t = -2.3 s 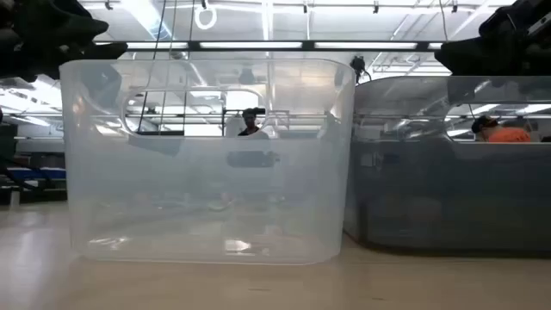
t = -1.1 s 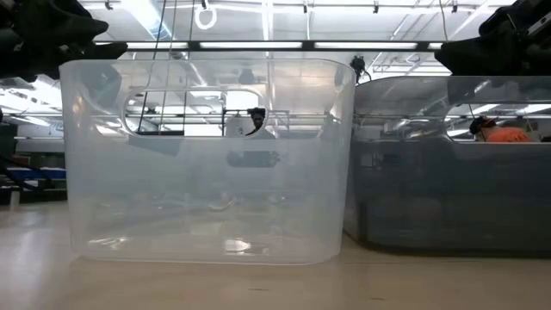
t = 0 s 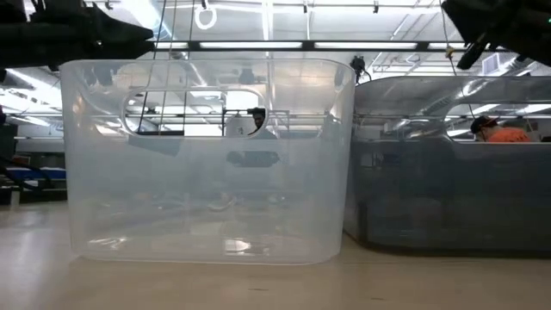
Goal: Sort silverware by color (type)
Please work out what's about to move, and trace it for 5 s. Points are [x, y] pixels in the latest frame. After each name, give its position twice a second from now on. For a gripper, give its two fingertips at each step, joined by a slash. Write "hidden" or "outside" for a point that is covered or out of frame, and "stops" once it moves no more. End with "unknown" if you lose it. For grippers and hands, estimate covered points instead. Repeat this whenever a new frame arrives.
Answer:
robot's left gripper: [154, 44]/[154, 34] [164, 63]/[168, 57] [172, 63]/[178, 57] [181, 66]/[186, 59] [182, 72]/[187, 67] stops
robot's right gripper: outside/[441, 5] [413, 52]/[413, 57] [386, 98]/[389, 102] [388, 139]/[393, 141] [375, 160]/[384, 162] [345, 180]/[359, 180] [344, 202]/[357, 201] [345, 208]/[355, 207] [345, 209]/[349, 209] stops

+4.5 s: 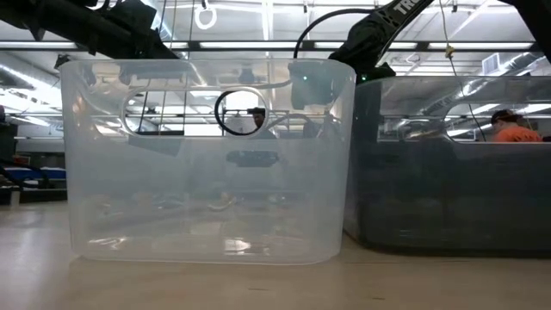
dark teal knife: hidden hidden hidden hidden [301, 99] [324, 79] [404, 75] [432, 106] [438, 187] [443, 213] [443, 215]
robot's left gripper: [183, 74]/[187, 68] [183, 74]/[187, 68] [182, 78]/[186, 72] [181, 78]/[186, 73] [181, 78]/[186, 73] [182, 78]/[186, 73] [181, 79]/[186, 73] [183, 74]/[187, 67] [183, 67]/[185, 57] [180, 61]/[180, 49] [180, 61]/[180, 49]
robot's right gripper: [345, 209]/[349, 209] [345, 209]/[349, 209] [347, 208]/[347, 208] [334, 174]/[334, 174] [308, 122]/[309, 122] [302, 73]/[303, 73] [362, 85]/[363, 87] [390, 144]/[391, 145] [386, 142]/[396, 150] [355, 101]/[364, 107] [361, 128]/[370, 130]

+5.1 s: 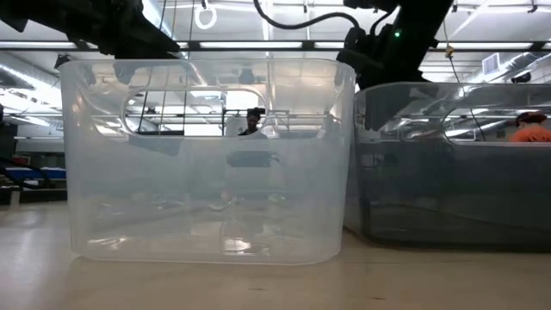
gold fork: hidden hidden hidden hidden hidden hidden [400, 125] [433, 72] hidden hidden hidden
robot's left gripper: [180, 61]/[180, 49] [180, 63]/[181, 51] [178, 81]/[182, 71] [186, 97]/[191, 88] [180, 102]/[184, 91] [164, 111]/[168, 97] [165, 100]/[168, 86] [166, 96]/[169, 80] [168, 91]/[170, 74] [180, 83]/[183, 67] [181, 83]/[184, 66]
robot's right gripper: [361, 130]/[371, 131] [403, 179]/[411, 178] [397, 188]/[407, 188] [400, 204]/[409, 202] [403, 212]/[407, 211] [396, 195]/[397, 195] [382, 123]/[382, 123] [440, 75]/[441, 76] outside outside outside

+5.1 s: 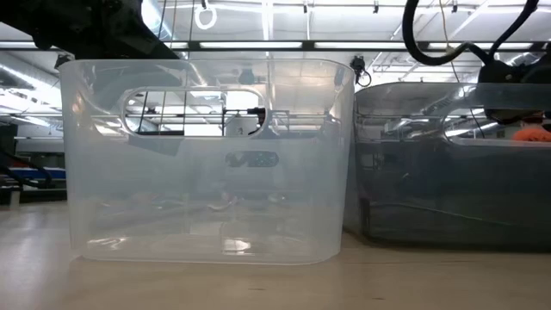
shiny purplish metal spoon: [142, 205] [142, 205] [142, 205] [142, 205] [139, 205] [130, 205] [121, 206] [115, 201] [114, 189] [112, 177] [163, 136]
robot's left gripper: [181, 82]/[184, 66] [163, 114]/[168, 92] [128, 139]/[137, 127] [127, 176]/[140, 171] [137, 192]/[153, 189] [141, 192]/[158, 189] [129, 208]/[145, 207] [133, 209]/[134, 209] [138, 193]/[140, 192] [147, 175]/[148, 174] [188, 142]/[190, 141]
robot's right gripper: outside outside [427, 87]/[426, 93] [377, 97]/[380, 101] [361, 86]/[362, 87] [358, 111]/[358, 111] [360, 121]/[360, 121] stops

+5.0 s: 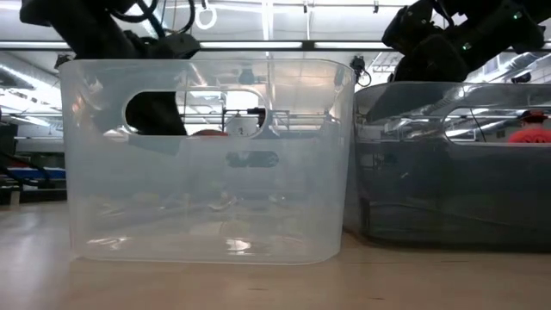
shiny purplish metal spoon: [159, 139] [212, 83] [242, 65] [266, 41] [282, 16] [286, 6] [289, 3] [291, 4] [296, 14] [303, 30] [309, 45]
robot's left gripper: [187, 144]/[189, 143] [235, 78]/[237, 76] [260, 63]/[261, 61] [276, 19]/[277, 16] outside outside outside outside outside outside [269, 6]/outside
robot's right gripper: [361, 119]/[360, 121] [362, 118]/[361, 120] [352, 99]/[351, 103] [336, 52]/[335, 61] [321, 13]/[317, 31] outside/[307, 10] outside/[288, 1] outside outside [288, 22]/[289, 24] [300, 53]/[301, 56]

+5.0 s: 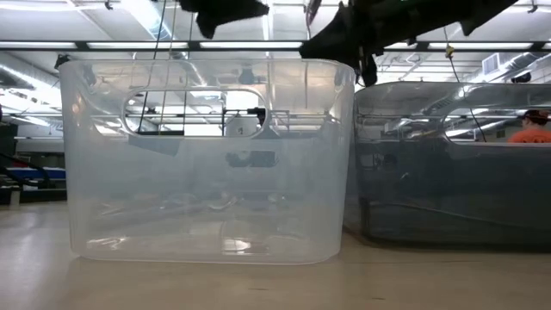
shiny purplish metal spoon: [310, 46] [327, 51] [361, 73] [407, 105] [452, 138] [448, 183] [443, 209] stops
robot's left gripper: [267, 10]/outside [235, 45]/[229, 33] [196, 81]/[183, 71] [163, 113]/[148, 105] [157, 131]/[141, 125] [152, 142]/[137, 137] [149, 165]/[139, 161] [152, 180]/[148, 177] [164, 177]/[164, 177] [153, 182]/[151, 181] [168, 137]/[164, 129]
robot's right gripper: [301, 54]/[302, 56] [321, 68]/[322, 72] [345, 73]/[348, 76] [374, 95]/[378, 98] [418, 150]/[422, 151] [428, 187]/[433, 187] [413, 182]/[433, 184] [391, 119]/[407, 126] [324, 121]/[337, 123] [290, 131]/[301, 133] [302, 134]/[311, 137]

